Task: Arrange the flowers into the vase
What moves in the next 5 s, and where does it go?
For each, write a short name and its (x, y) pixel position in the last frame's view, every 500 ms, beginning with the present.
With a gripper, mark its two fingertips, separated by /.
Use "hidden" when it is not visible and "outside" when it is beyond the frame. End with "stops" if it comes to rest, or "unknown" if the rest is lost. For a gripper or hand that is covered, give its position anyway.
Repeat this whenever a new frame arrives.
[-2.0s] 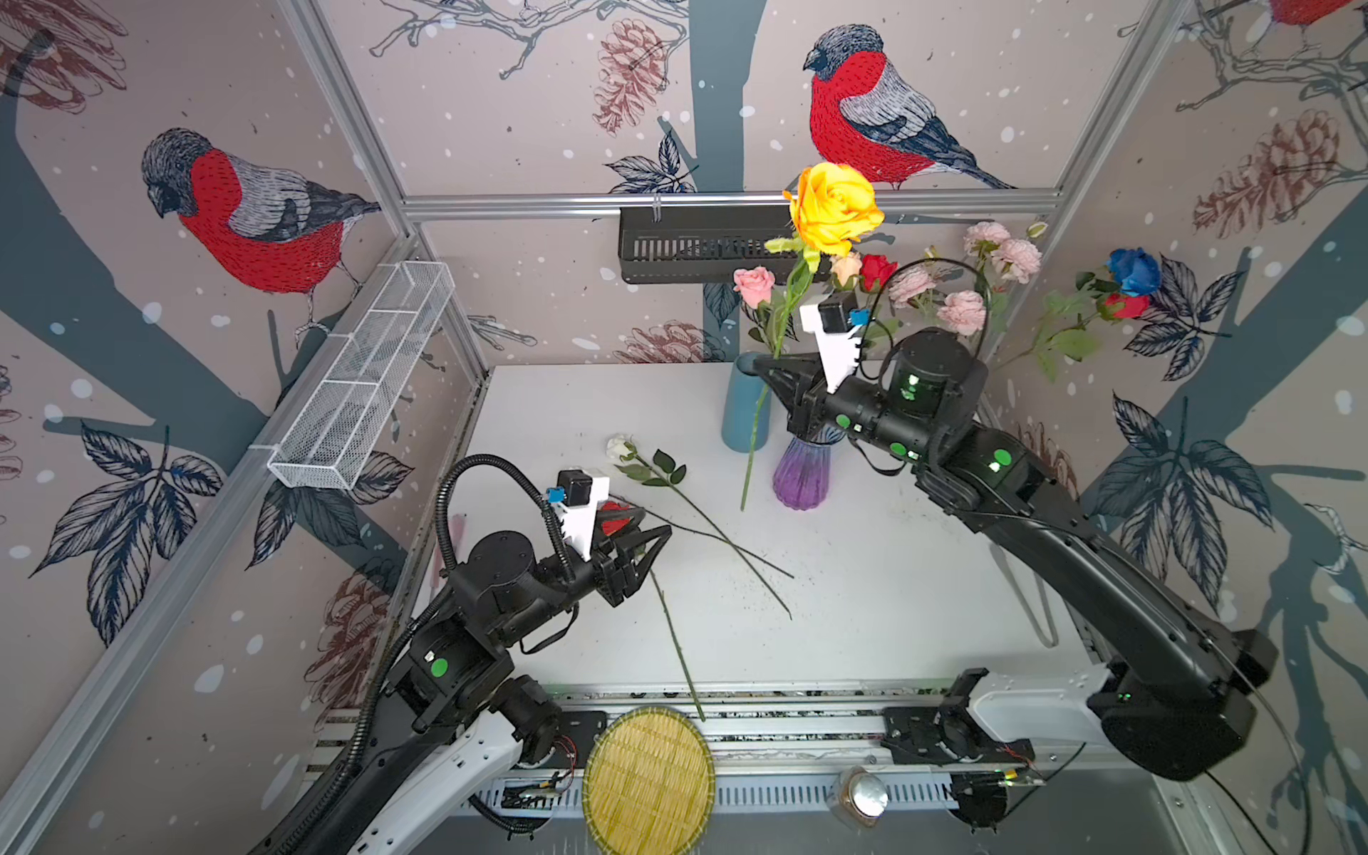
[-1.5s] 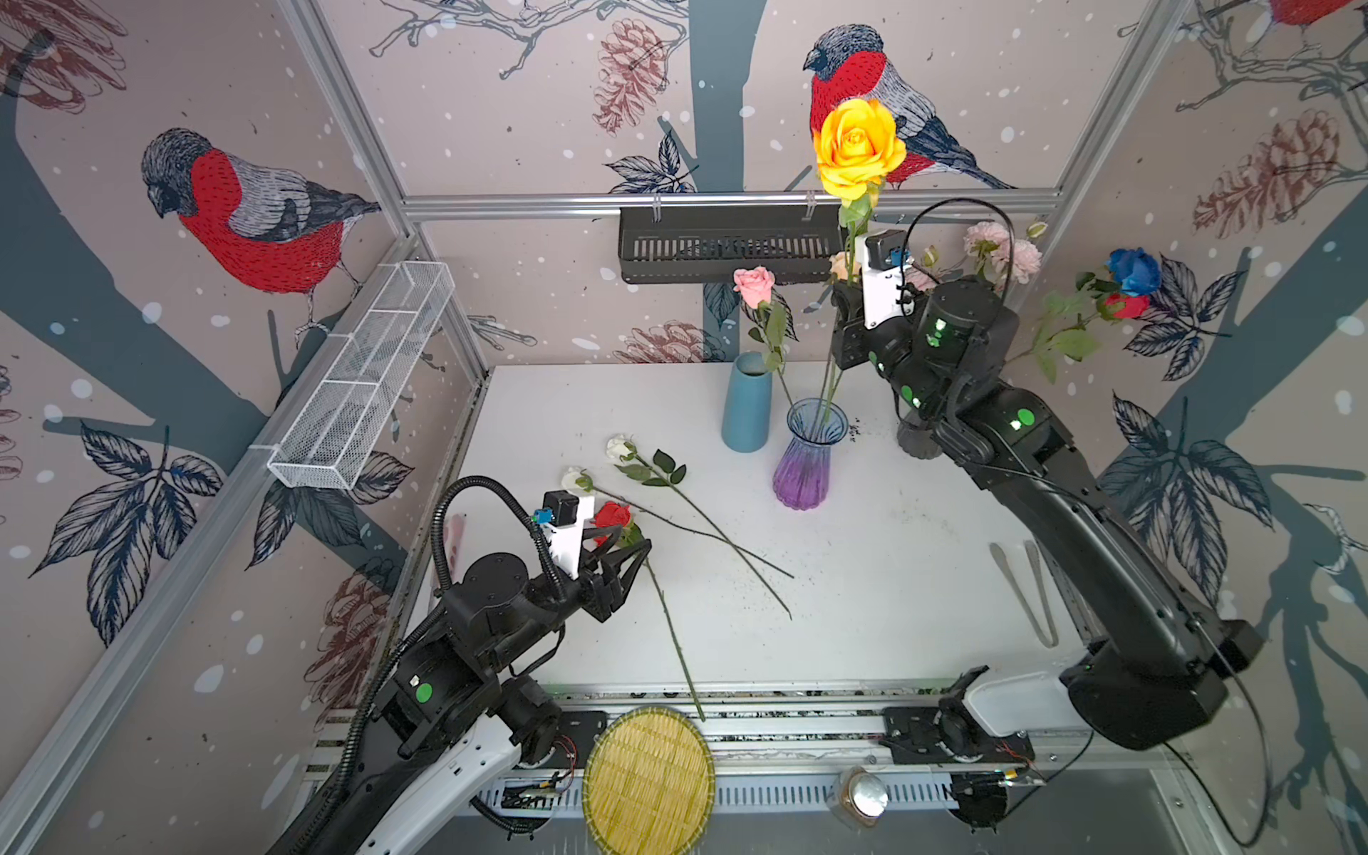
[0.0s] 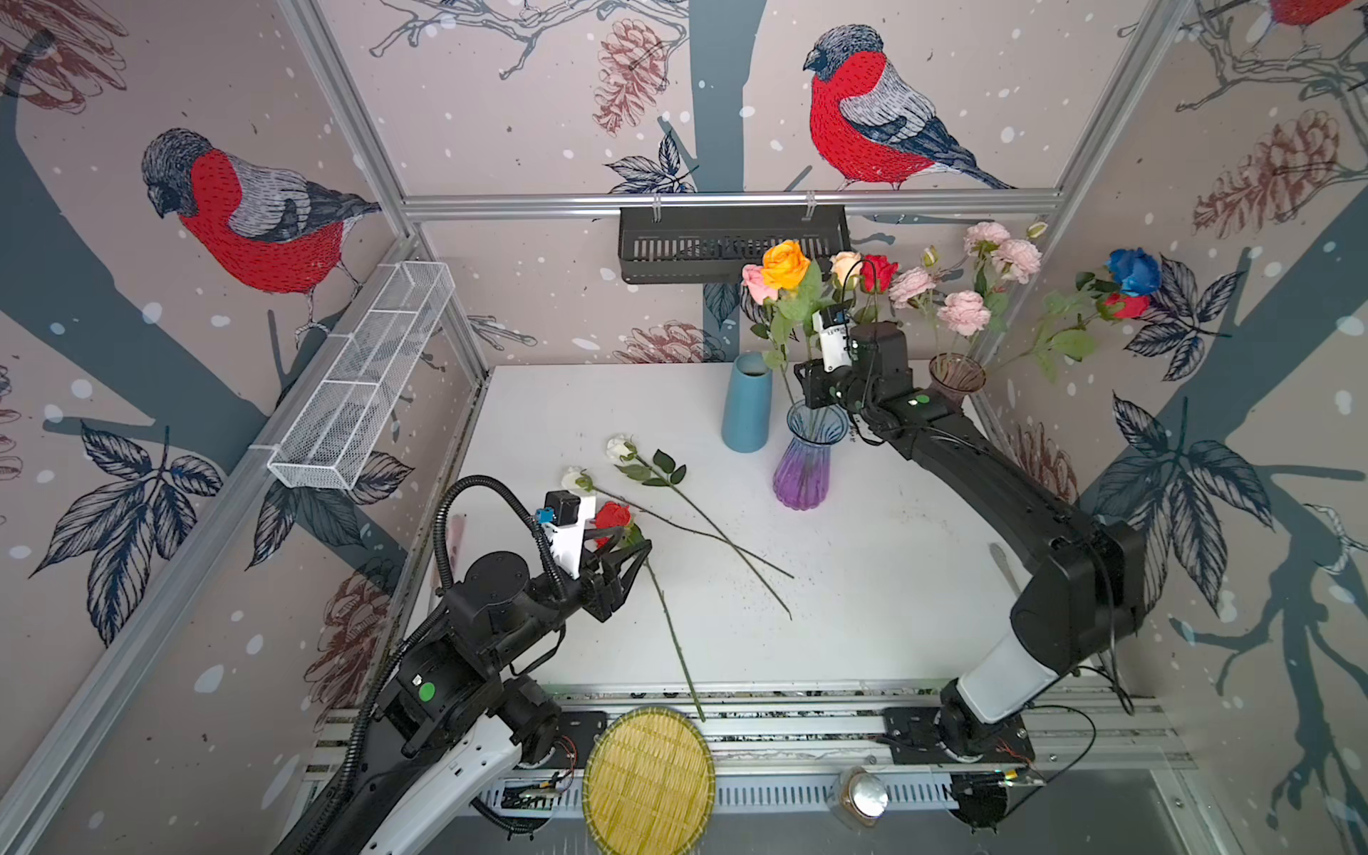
yellow rose: (797, 325) (797, 333) (808, 331) (810, 338) (789, 336) (810, 329) (836, 323) (810, 331) stops
robot's right gripper: (794, 369)/(809, 366) (803, 358)/(822, 355) (820, 354)/(828, 353) (826, 362)/(835, 361) (804, 364)/(820, 363) (793, 369)/(803, 369) (814, 363)/(816, 363) (816, 355)/(835, 353) (848, 454)/(887, 439) (801, 514)/(846, 497) (789, 459)/(836, 447)

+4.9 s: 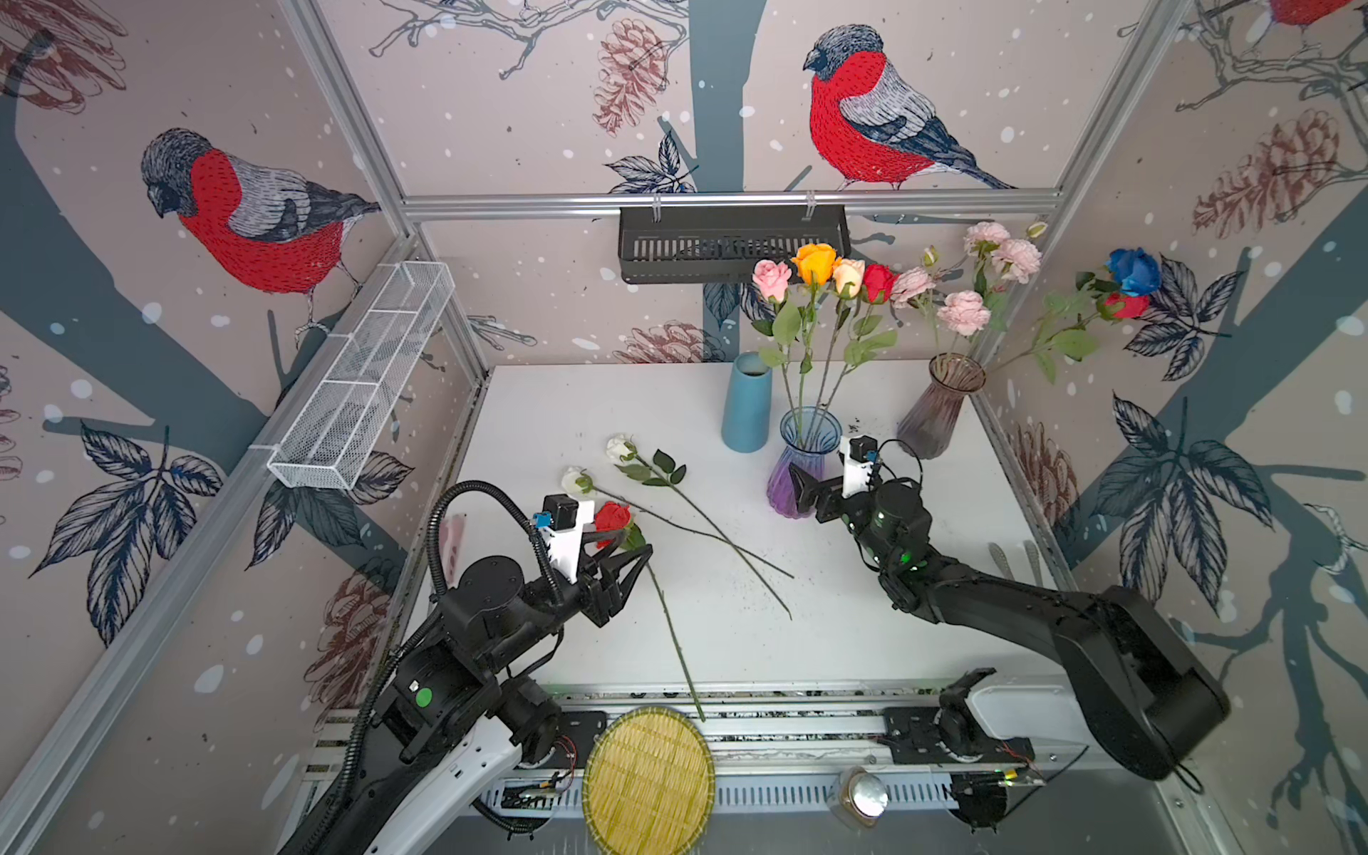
yellow rose: (810, 331) (810, 331) (812, 318) (818, 318) (823, 306) stops
purple glass vase: (802, 464) (802, 464) (802, 453) (809, 450) (817, 432) (823, 421) stops
pink rose: (782, 344) (782, 344) (787, 329) (785, 333) (797, 318) stops
cream rose: (834, 342) (834, 342) (831, 327) (840, 329) (844, 312) stops
dark red rose: (857, 342) (857, 342) (855, 327) (866, 331) (866, 314) stops
robot's right gripper: (791, 466)/(838, 453) (779, 449)/(821, 437) (784, 434)/(815, 423) (790, 434)/(822, 421) (801, 412)/(832, 401) (805, 403)/(834, 391) (803, 412)/(844, 395) (826, 440)/(874, 422) (797, 446)/(838, 418) (709, 361)/(743, 352) (716, 368)/(744, 363)

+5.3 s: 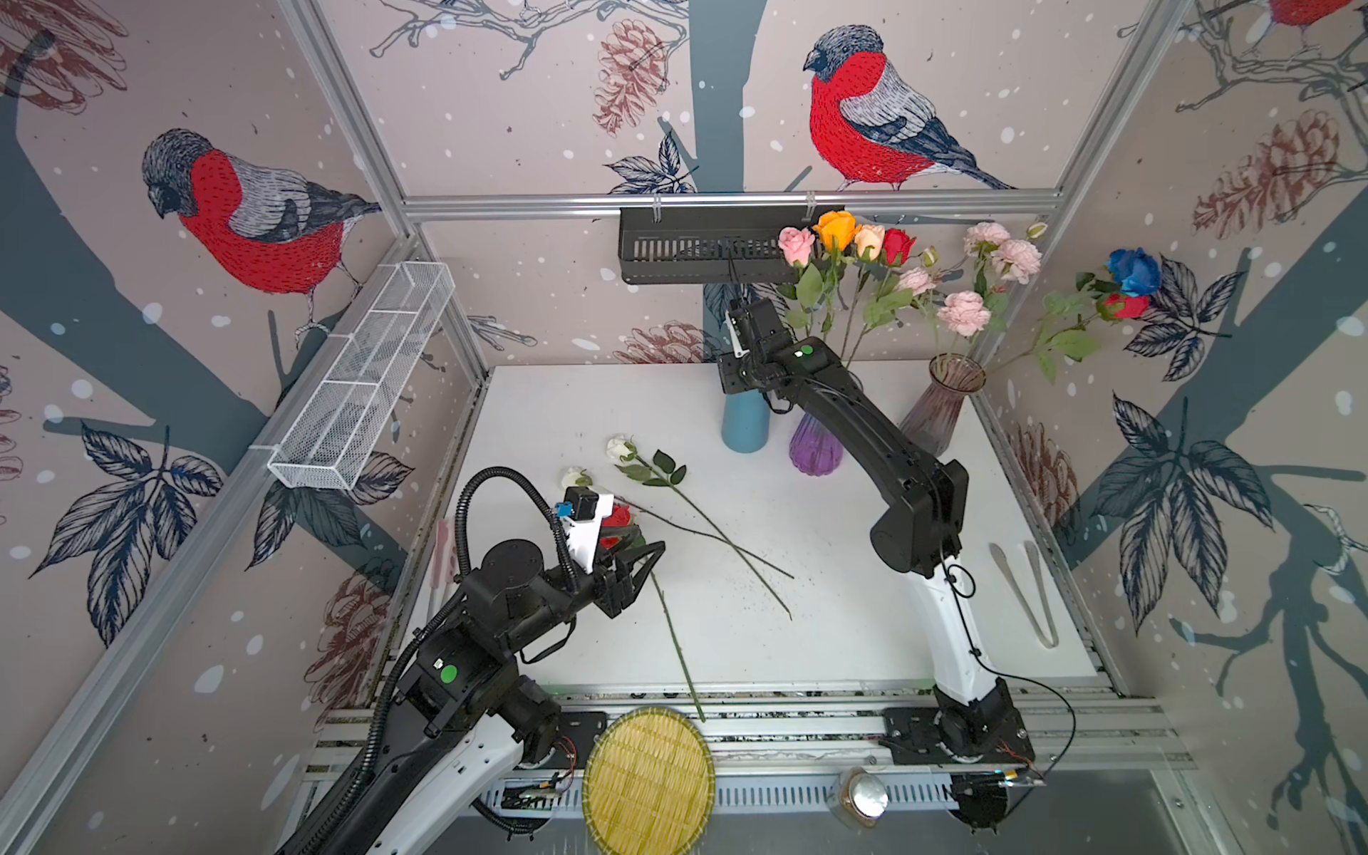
teal ceramic vase: (746, 404) (748, 407) (753, 412) (749, 414) (763, 456) (750, 510) (724, 537) (749, 521) (760, 514) stops
white rose with leaves: (690, 509) (690, 509) (690, 509) (690, 509) (690, 509) (681, 521) (665, 538) stops
robot's right gripper: (721, 371)/(749, 365) (710, 398)/(736, 386) (724, 412)/(740, 403) (727, 424)/(731, 421) (742, 471)/(747, 467) (738, 517)/(742, 513) (720, 547)/(724, 543) (734, 537)/(744, 528) (734, 518)/(755, 497) (761, 508)/(783, 490) (831, 507)/(853, 497)

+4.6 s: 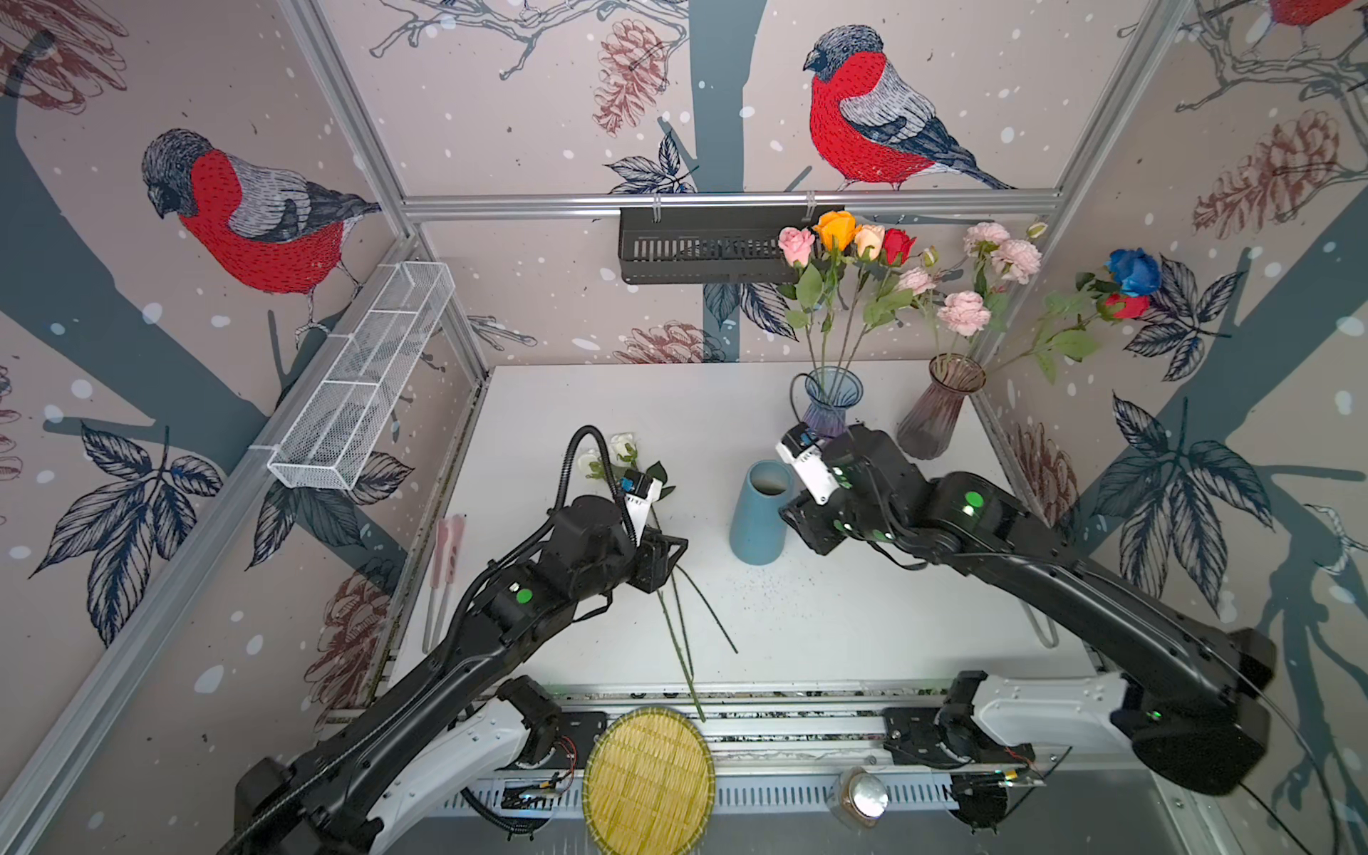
white rose with leaves: (656, 534) (656, 534) (656, 534) (656, 529) (690, 430) (755, 400) (761, 406) (799, 349) (838, 293) (811, 344) (802, 380)
orange-red rose: (646, 586) (646, 586) (646, 586) (618, 584) stops
robot's left gripper: (663, 535)/(687, 544) (651, 545)/(673, 545) (654, 521)/(670, 521) (660, 517)/(662, 517) (679, 435)/(682, 435) (749, 438)/(750, 440) (751, 442)/(755, 453) (667, 449)/(695, 455) (646, 481)/(675, 482) (646, 482)/(675, 482) (624, 517)/(652, 509)
robot's right gripper: (781, 514)/(803, 497) (834, 507)/(856, 497) (843, 510)/(865, 498) (843, 506)/(867, 494) (804, 505)/(822, 488) (733, 496)/(737, 478) (727, 482)/(728, 480) (784, 377)/(787, 375) (786, 367)/(788, 365) (762, 420)/(784, 402) (789, 466)/(813, 445)

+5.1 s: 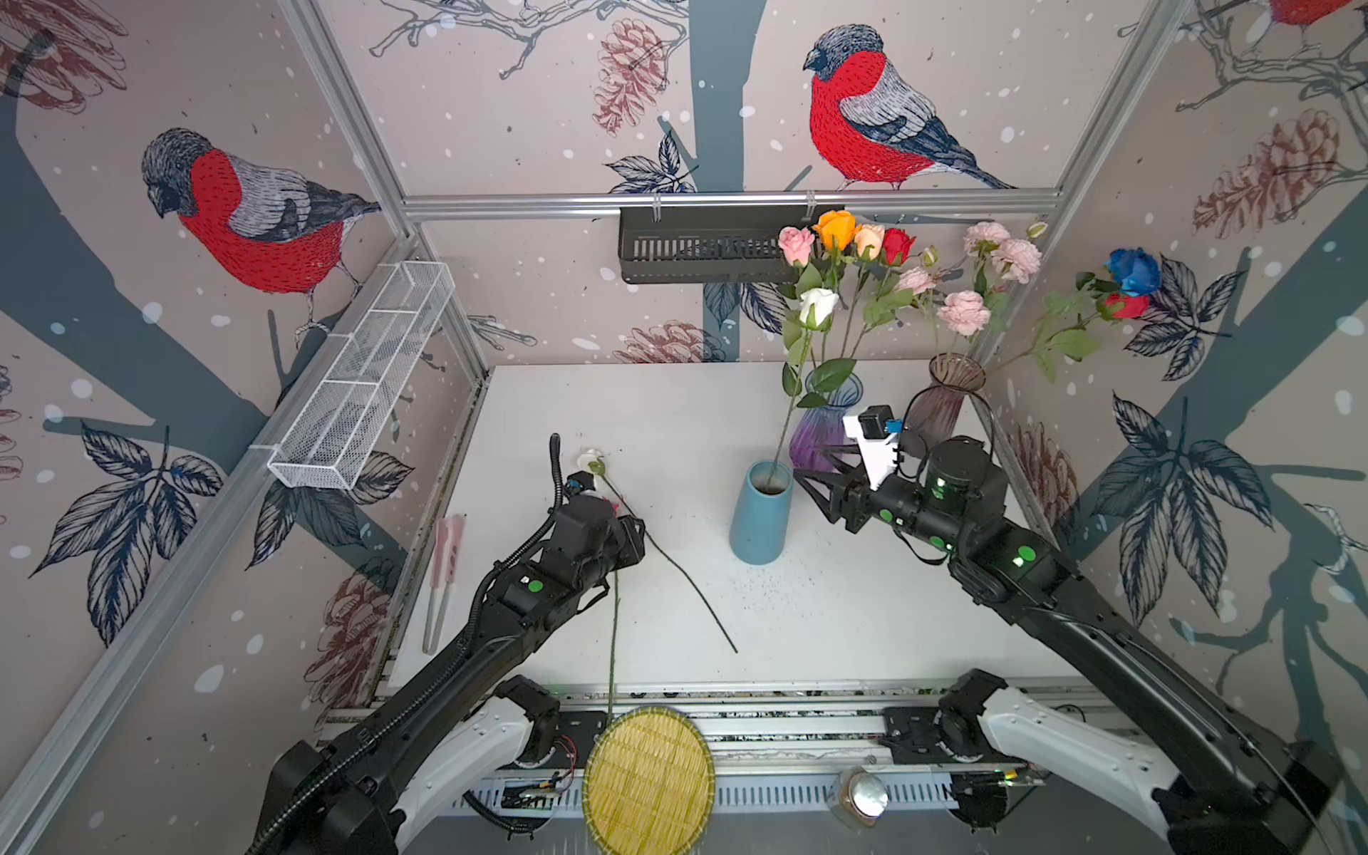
orange-red rose: (611, 584) (611, 584) (613, 586) (628, 527) (666, 484) (715, 474) (744, 447) (806, 376) (798, 369) (750, 419) (750, 415)
robot's left gripper: (619, 531)/(643, 524) (609, 578)/(628, 570) (619, 581)/(626, 578) (620, 521)/(622, 520) (673, 474)/(674, 474) (719, 483)/(720, 483) (713, 480)/(720, 490) (699, 481)/(710, 486) (700, 484)/(711, 488) (699, 484)/(710, 488) (640, 512)/(655, 505)
robot's right gripper: (795, 472)/(819, 451) (812, 482)/(839, 461) (820, 483)/(848, 462) (815, 480)/(841, 458) (746, 524)/(752, 498) (714, 518)/(717, 503) (718, 493)/(719, 491) (767, 410)/(770, 407) (767, 406)/(770, 403) (752, 432)/(782, 408) (791, 444)/(823, 423)

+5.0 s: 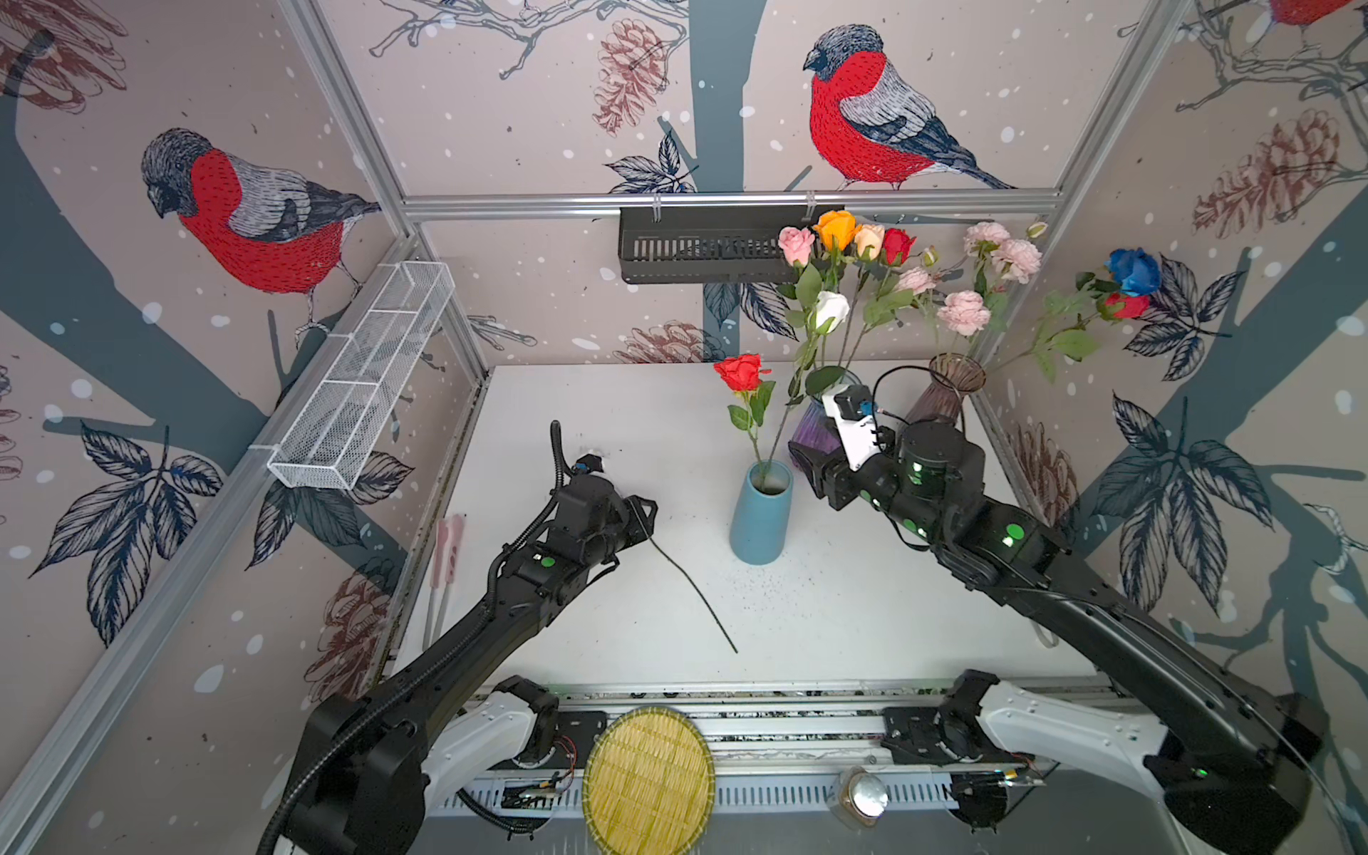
white rose with bare stem: (654, 543) (654, 543) (654, 542) (666, 527) (695, 492) (724, 457) (747, 456) (765, 468) (772, 476) (781, 464) (797, 440)
robot's left gripper: (640, 512)/(655, 505) (635, 516)/(644, 513) (621, 516)/(633, 512) (624, 513)/(626, 512) (636, 452)/(638, 452) (721, 432)/(722, 434) (759, 467)/(760, 470) (776, 478)/(777, 481) (778, 482)/(779, 485) (776, 475)/(780, 486) (778, 499)/(779, 501)
robot's right gripper: (791, 444)/(823, 423) (813, 472)/(844, 453) (818, 475)/(849, 456) (819, 474)/(850, 455) (792, 488)/(815, 463) (744, 505)/(752, 477) (757, 476)/(763, 450) (755, 464)/(759, 449) (761, 456)/(767, 436) (764, 446)/(765, 443) (794, 409)/(796, 405)

